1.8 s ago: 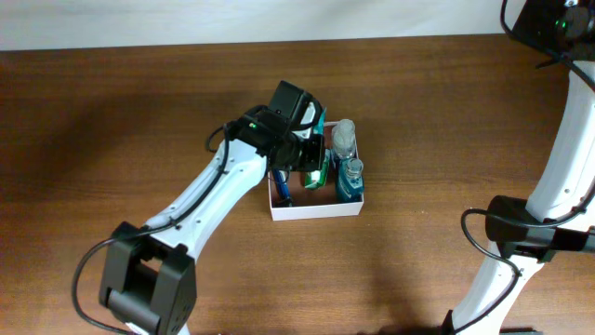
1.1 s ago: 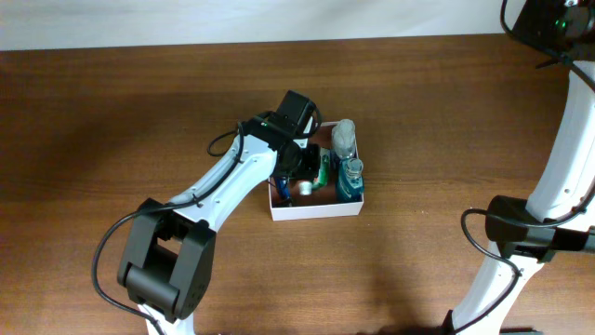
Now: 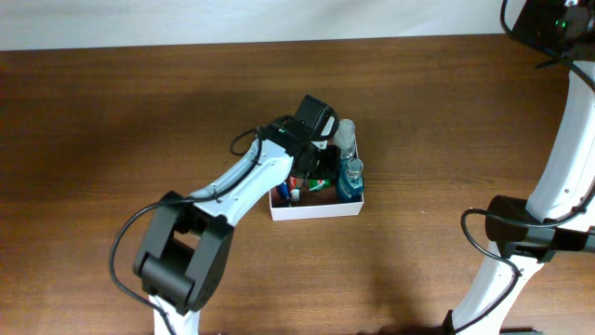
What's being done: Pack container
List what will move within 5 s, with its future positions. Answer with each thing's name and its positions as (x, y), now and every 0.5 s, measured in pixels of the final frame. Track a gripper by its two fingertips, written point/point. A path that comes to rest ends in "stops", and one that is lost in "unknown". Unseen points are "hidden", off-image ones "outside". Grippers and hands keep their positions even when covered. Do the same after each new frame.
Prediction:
robot's left gripper: (330, 169)/(330, 169) (327, 171)/(327, 171) (319, 171)/(319, 171) (290, 139)/(295, 139) (174, 133)/(224, 125) (156, 134)/(205, 122) stops
robot's right gripper: (530, 23)/(590, 40) (530, 23)/(590, 40) (530, 23)/(590, 40) (530, 23)/(590, 40) (530, 23)/(590, 40) (530, 23)/(590, 40) (534, 19)/outside (544, 94)/outside (466, 143)/(532, 142) (425, 180)/(477, 173) (417, 190)/(467, 184)

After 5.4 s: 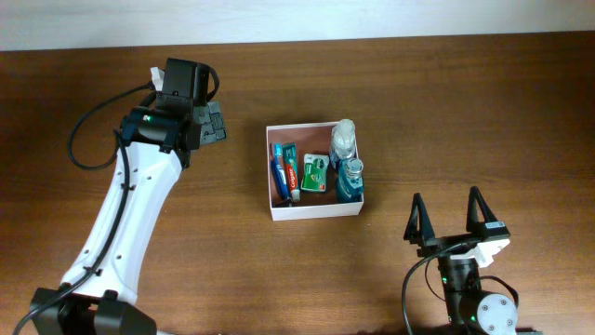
robot's left gripper: (156, 134)/(205, 123) (156, 134)/(205, 123) (156, 134)/(205, 123) (156, 134)/(205, 123) (152, 139)/(202, 127) (143, 199)/(191, 181) (133, 227)/(176, 205) (132, 229)/(178, 211) (129, 221)/(181, 211) stops
robot's right gripper: (418, 194)/(467, 189) (404, 203)/(454, 194) (401, 209)/(449, 199) stops

